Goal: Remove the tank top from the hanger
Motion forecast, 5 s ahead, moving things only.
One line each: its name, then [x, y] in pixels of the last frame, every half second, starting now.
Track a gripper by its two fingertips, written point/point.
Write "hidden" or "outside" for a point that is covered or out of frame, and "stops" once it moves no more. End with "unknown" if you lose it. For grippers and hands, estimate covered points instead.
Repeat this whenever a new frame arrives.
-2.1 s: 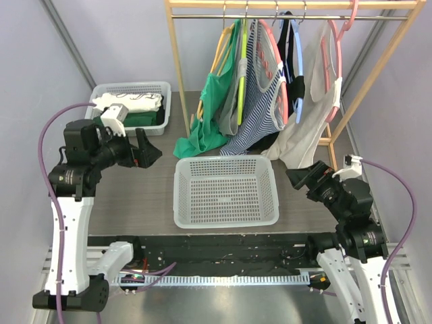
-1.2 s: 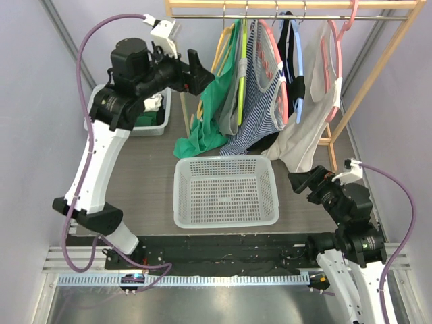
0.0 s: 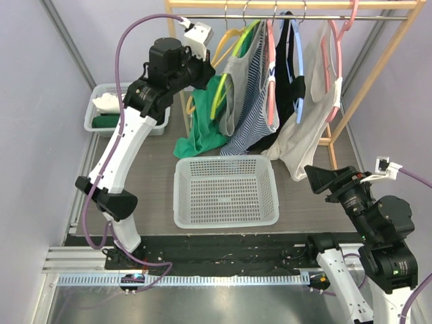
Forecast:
green tank top: [207, 116] [203, 111] [199, 103] [189, 103] [183, 112] [187, 108] [193, 101] [199, 95] [203, 122] [210, 157] [216, 182]
yellow-orange hanger: [216, 63] [206, 63] [193, 62] [173, 56] [152, 46] [146, 34] [142, 22] [138, 10] [185, 52] [202, 104] [204, 139]
lime green hanger: [234, 63] [235, 64] [243, 67] [245, 67] hidden hidden hidden hidden [248, 67] stops
gray tank top: [235, 88] [232, 92] [232, 100] [232, 102] hidden hidden hidden hidden hidden hidden [230, 103]
robot's left gripper: [214, 70]/[215, 71] [206, 63]/[207, 64] [183, 69]/[184, 70] [153, 72]/[154, 73] [116, 78]/[118, 81] [63, 71]/[65, 75] [60, 20]/[63, 23] [94, 11]/[96, 14] [134, 49]/[135, 51] [156, 142]/[156, 144] [172, 141]/[172, 142]
robot's right gripper: [307, 165]/[320, 169] [305, 162]/[313, 165] [303, 160]/[312, 163] [303, 158]/[312, 161] [303, 157]/[312, 160] [288, 161]/[303, 161] [282, 170]/[297, 164] [284, 171]/[299, 165] [285, 169]/[300, 164] stops

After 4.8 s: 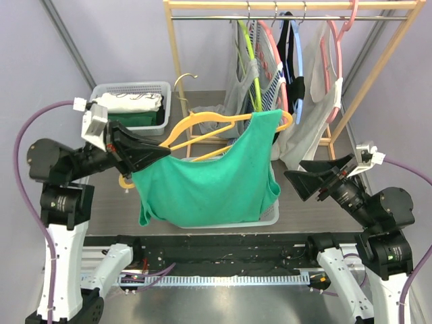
green tank top: [216, 182] [215, 182] [214, 182] [213, 182] [212, 181] [215, 184] [211, 188] [197, 191] [200, 185] [205, 192] [206, 195]
yellow-orange hanger: [203, 140] [206, 138] [209, 136] [209, 135] [207, 137] [203, 149] [201, 152] [205, 133] [246, 125] [243, 154] [241, 169]
robot's left gripper: [169, 145]/[169, 146] [174, 145]/[174, 146] [180, 141]/[180, 142] [182, 140]/[182, 141] [181, 141]/[181, 142] [175, 156]/[176, 157] [171, 161]/[172, 163] [173, 138]/[173, 139] [214, 119]/[214, 121] [223, 152]/[223, 153] [220, 160]/[220, 162]
robot's right gripper: [286, 169]/[301, 160] [279, 160]/[291, 154] [273, 141]/[282, 138] [257, 141]/[264, 139] [259, 141]/[260, 141] [283, 135]/[284, 135] [292, 146]/[293, 146] [280, 156]/[299, 159] [310, 151]/[330, 139] [304, 160]/[324, 140] [277, 177]/[289, 154]

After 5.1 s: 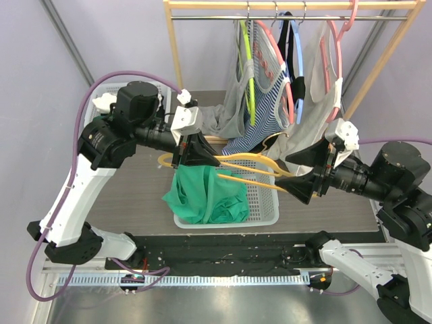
green tank top: [206, 196] [206, 196] [207, 184] [210, 181] [212, 177] [212, 176] [211, 176] [210, 176] [215, 164] [222, 174] [224, 184]
yellow-orange hanger: [242, 171] [246, 171] [264, 164] [268, 160] [272, 156] [274, 156] [275, 157] [277, 157] [298, 157] [309, 167] [319, 175]
robot's left gripper: [221, 161]/[220, 163] [223, 161]/[222, 163] [227, 115]/[229, 151] [197, 123]/[209, 155] [204, 116]/[219, 138] [224, 121]/[235, 138] [232, 121]/[232, 121] [221, 108]/[221, 108] [229, 85]/[229, 85] [245, 105]/[245, 105] [199, 134]/[200, 135]
robot's right gripper: [274, 178]/[284, 157] [270, 173]/[273, 166] [280, 168]/[280, 168] [289, 164]/[289, 163] [290, 161]/[290, 160] [288, 158]/[289, 157] [286, 157]/[287, 157] [290, 164]/[291, 163] [320, 169]/[321, 168] [335, 184]/[336, 184] [338, 193]/[338, 192]

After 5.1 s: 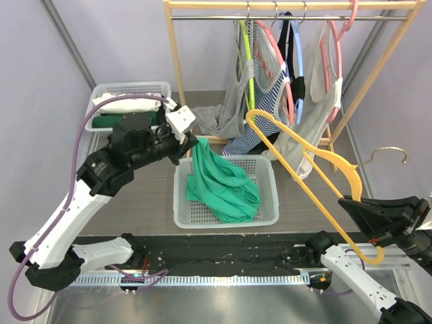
green tank top: [222, 187] [223, 190] [224, 196] stops
yellow-orange hanger: [321, 177] [322, 174] [311, 169] [303, 164] [280, 155] [250, 163] [242, 172] [242, 179] [250, 186] [245, 183] [212, 181]
robot's left gripper: [198, 140]/[199, 140] [215, 164]/[215, 165] [209, 185]/[213, 203] [204, 195]/[206, 220] [196, 152]/[204, 186] [168, 133]/[181, 172] [195, 150]/[199, 187] [202, 157]/[201, 195] [202, 172]/[202, 178] [200, 175]/[200, 176] [172, 172]/[173, 173]
robot's right gripper: [340, 194]/[341, 193] [337, 187]/[338, 186] [326, 181]/[327, 180] [327, 179]/[328, 178] [310, 162]/[310, 161] [263, 165]/[264, 164] [259, 172]/[259, 171] [263, 178]/[263, 177] [271, 182]/[271, 181] [268, 179]/[268, 178] [276, 174]/[282, 155]

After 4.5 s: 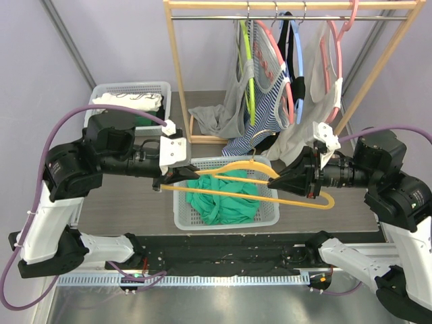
yellow-orange hanger: [246, 184] [213, 181] [180, 178] [164, 133] [177, 108] [178, 80] [187, 64] [189, 61] stops
robot's left gripper: [200, 175]/[200, 176] [176, 171]/[176, 172] [136, 192]/[136, 193] [131, 146]/[132, 146] [161, 125]/[162, 126] [167, 94]/[167, 94] [174, 75]/[175, 75] [176, 72]/[177, 72] [180, 74]/[181, 74] [181, 79]/[182, 79] [177, 82]/[184, 83]
robot's right gripper: [268, 180]/[268, 178] [275, 174]/[281, 156] [284, 158]/[293, 142] [282, 144]/[292, 131] [281, 138]/[290, 126] [278, 139]/[287, 128] [274, 141]/[283, 131] [273, 142]/[282, 133] [276, 144]/[284, 135] [276, 144]/[284, 135] [271, 114]/[281, 108]

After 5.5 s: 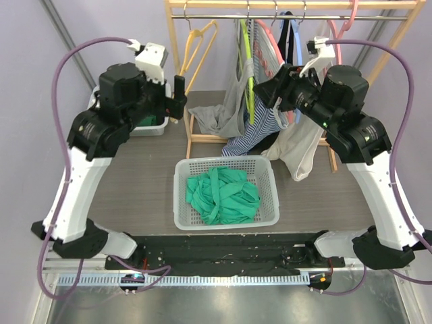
lime green hanger: [248, 67] [248, 67] [243, 67] [246, 67] [247, 64] [255, 65] [250, 63] [245, 62] [243, 61] stops
gray tank top: [228, 105] [228, 105] [225, 108] [226, 106] [227, 100] [233, 95] [230, 94] [228, 90] [226, 93] stops
robot's left gripper: [155, 89]/[186, 98] [140, 98]/[170, 113] [142, 100]/[172, 115] [141, 101]/[171, 115] [142, 101]/[172, 116] [143, 101]/[173, 116] [142, 102]/[172, 116] stops
robot's right gripper: [255, 88]/[270, 86] [246, 75]/[263, 75] [236, 79]/[255, 77] [245, 77]/[255, 76] [251, 79]/[255, 78] [263, 79]/[267, 78] [257, 72]/[261, 71] [257, 61]/[261, 60] [239, 64]/[259, 60] [237, 79]/[259, 74] [244, 83]/[246, 83]

